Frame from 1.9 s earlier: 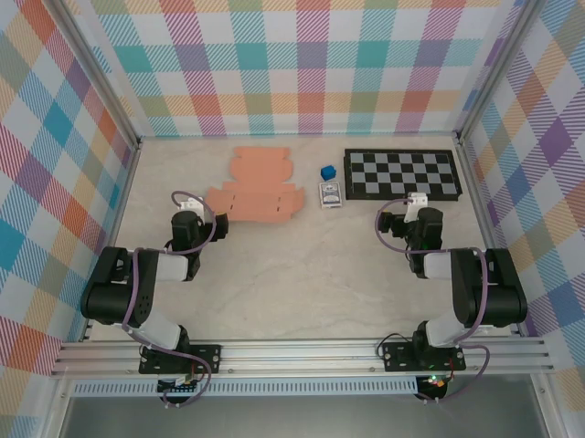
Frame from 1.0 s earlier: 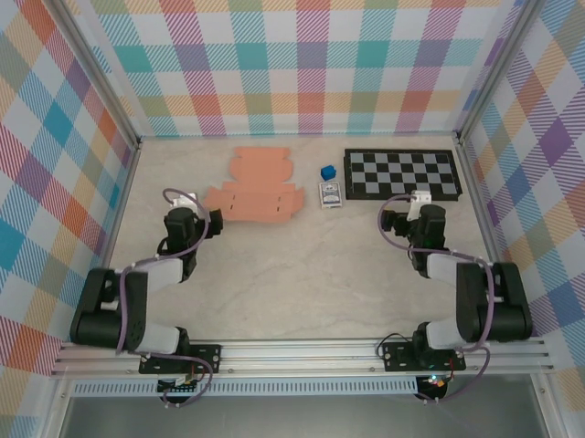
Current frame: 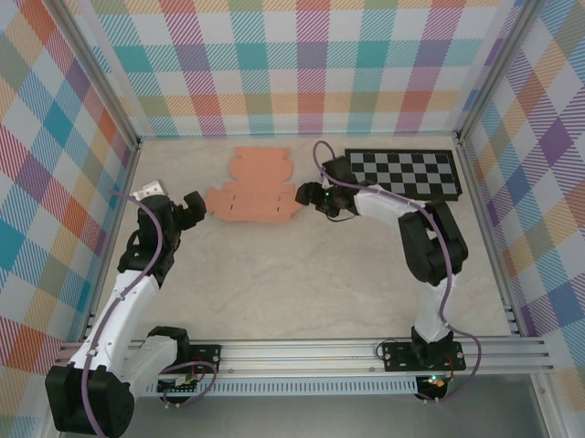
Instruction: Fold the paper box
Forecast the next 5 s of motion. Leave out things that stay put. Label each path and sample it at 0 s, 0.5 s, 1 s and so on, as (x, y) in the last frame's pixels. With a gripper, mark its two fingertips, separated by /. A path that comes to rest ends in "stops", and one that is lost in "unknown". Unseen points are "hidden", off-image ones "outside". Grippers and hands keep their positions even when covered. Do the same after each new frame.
salmon-pink paper box blank: (256, 187) (253, 194) (276, 228) (300, 262) (306, 270) (308, 273) (310, 276) (327, 261) (335, 257) (341, 267) (346, 271)
robot's left gripper: (160, 211)/(192, 197) (155, 210)/(188, 196) (163, 181)/(197, 170) (229, 191)/(254, 197) (253, 201)/(274, 206) (255, 202)/(276, 207) (251, 203)/(273, 208) (265, 213)/(284, 218) (286, 229)/(301, 239) (292, 205)/(307, 223) (308, 227)/(314, 235)
robot's right gripper: (299, 199)/(316, 207) (293, 207)/(294, 207) (307, 204)/(308, 203) (317, 223)/(314, 213) (344, 197)/(352, 185) (344, 242)/(353, 239) (340, 243)/(340, 243) (346, 215)/(346, 215) (350, 210)/(350, 210) (347, 218)/(347, 218) (348, 221)/(348, 221)

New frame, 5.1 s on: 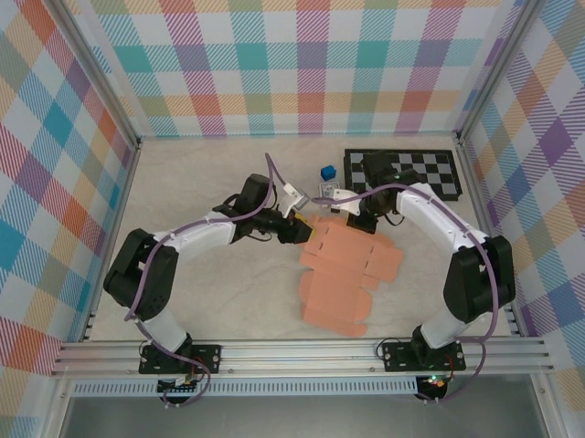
salmon-pink paper box blank: (347, 272) (347, 273) (346, 239) (348, 222) (346, 224) (342, 227) (344, 235) (347, 247) (344, 247) (341, 237) (340, 236)
robot's left gripper: (310, 227)/(315, 233) (310, 235)/(310, 235) (303, 215)/(303, 215) (297, 205)/(297, 205) (296, 206)/(296, 206) (293, 207)/(293, 207) (299, 212)/(299, 212) (306, 223)/(306, 223) (306, 219)/(306, 219) (297, 218)/(297, 218) (294, 219)/(294, 219)
robot's right gripper: (348, 222)/(348, 222) (349, 223)/(350, 218) (343, 207)/(358, 184) (311, 232)/(333, 219) (309, 231)/(330, 221) (317, 226)/(331, 220) (318, 233)/(331, 230) (325, 243)/(338, 243) (332, 246)/(345, 247) (319, 233)/(337, 235) (327, 185)/(346, 195)

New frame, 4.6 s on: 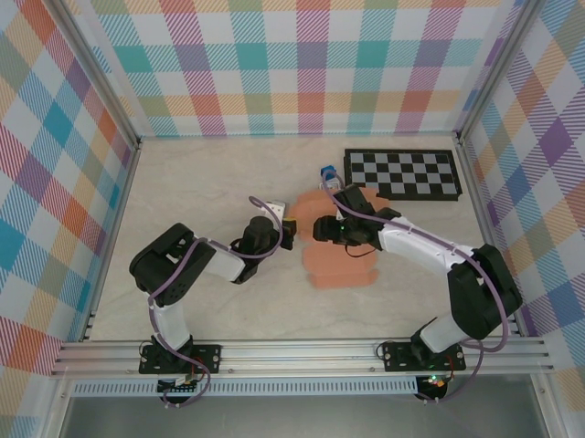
salmon-pink paper box blank: (340, 235) (340, 237) (340, 239) (339, 240) (340, 245) (354, 243) (352, 232) (351, 224) (353, 222) (357, 222) (359, 222)
robot's left gripper: (295, 220)/(295, 220) (295, 220)/(295, 220) (296, 222)/(296, 222) (294, 221)/(294, 221) (294, 222)/(294, 222) (289, 225)/(303, 231) (275, 220)/(292, 232) (282, 226)/(296, 240) (301, 226)/(313, 241) (309, 220)/(322, 234) (315, 221)/(328, 235)
robot's right gripper: (318, 232)/(335, 234) (322, 182)/(341, 196) (319, 192)/(332, 215) (324, 194)/(330, 210) (332, 205)/(333, 207) (333, 205)/(334, 205) (330, 199)/(330, 200) (327, 201)/(327, 201) (327, 205)/(327, 205) (330, 208)/(330, 208) (331, 207)/(331, 207)

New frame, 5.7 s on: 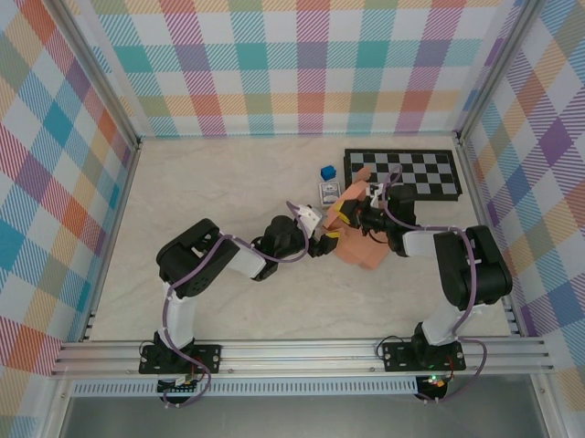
salmon-pink paper box blank: (360, 223) (361, 225) (361, 226) (356, 226) (347, 217) (340, 210) (337, 208) (335, 205) (309, 198) (288, 205) (280, 225)
robot's left gripper: (326, 219)/(339, 234) (329, 219)/(340, 229) (330, 218)/(340, 226) (324, 215)/(334, 223) (309, 205)/(319, 211) (305, 205)/(315, 209) (303, 202)/(313, 205) (299, 201)/(309, 203) (278, 199)/(301, 204) (241, 212)/(262, 208) (224, 214)/(244, 206)
robot's right gripper: (335, 209)/(335, 210) (338, 211)/(338, 212) (341, 213)/(343, 220) (356, 215)/(363, 228) (349, 230)/(363, 225) (314, 238)/(324, 221) (304, 223)/(311, 210) (301, 218)/(305, 212) (293, 214)/(295, 210) (277, 223)/(278, 219) (262, 263)/(264, 259)

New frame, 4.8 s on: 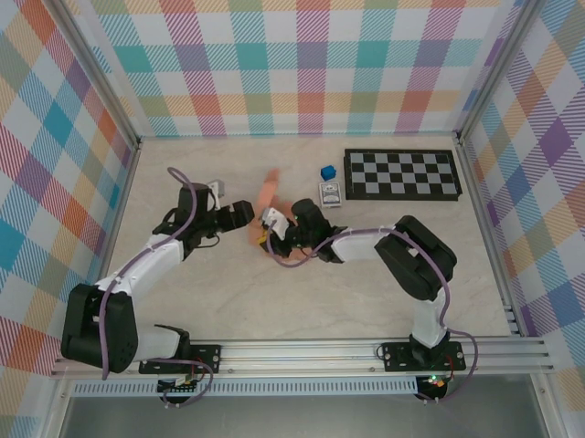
salmon-pink paper box blank: (280, 222) (282, 229) (278, 228) (276, 228) (277, 232) (279, 236) stops
robot's left gripper: (229, 218)/(251, 211) (232, 222)/(250, 215) (239, 234)/(256, 230) (244, 235)/(258, 233) (249, 237)/(262, 235) (251, 239)/(261, 235) stops
robot's right gripper: (258, 242)/(260, 238) (263, 261)/(264, 257) (258, 260)/(260, 256) (259, 260)/(260, 253) (253, 261)/(255, 253) (248, 262)/(250, 253) (249, 259)/(249, 257) (249, 268)/(250, 258) (253, 268)/(255, 255) (255, 264)/(255, 260) (252, 271)/(252, 260)

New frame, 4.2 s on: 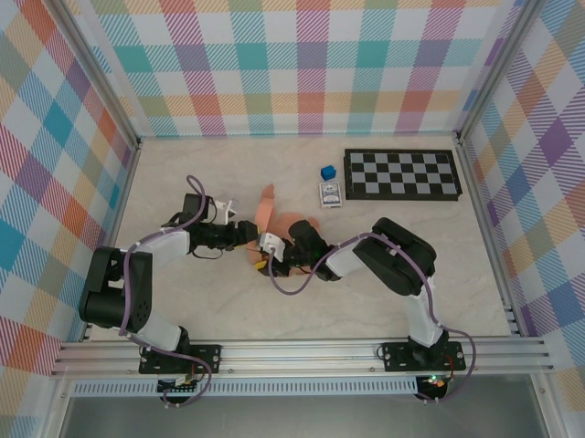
robot's left gripper: (252, 240)/(261, 236) (252, 241)/(261, 236) (252, 242)/(261, 237) (251, 241)/(261, 237) (251, 241)/(261, 237) (251, 241)/(261, 237) (249, 239)/(261, 234) (239, 217)/(258, 214) (238, 217)/(265, 212) (250, 221)/(270, 220) (263, 219)/(276, 225)
robot's right gripper: (255, 266)/(257, 255) (255, 264)/(255, 261) (251, 263)/(252, 261) (251, 271)/(252, 258) (253, 264)/(254, 255) (251, 258)/(251, 257) (250, 267)/(252, 253) (276, 262)/(281, 246) (298, 235)/(310, 223) (303, 227)/(315, 216) (331, 207)/(344, 201)

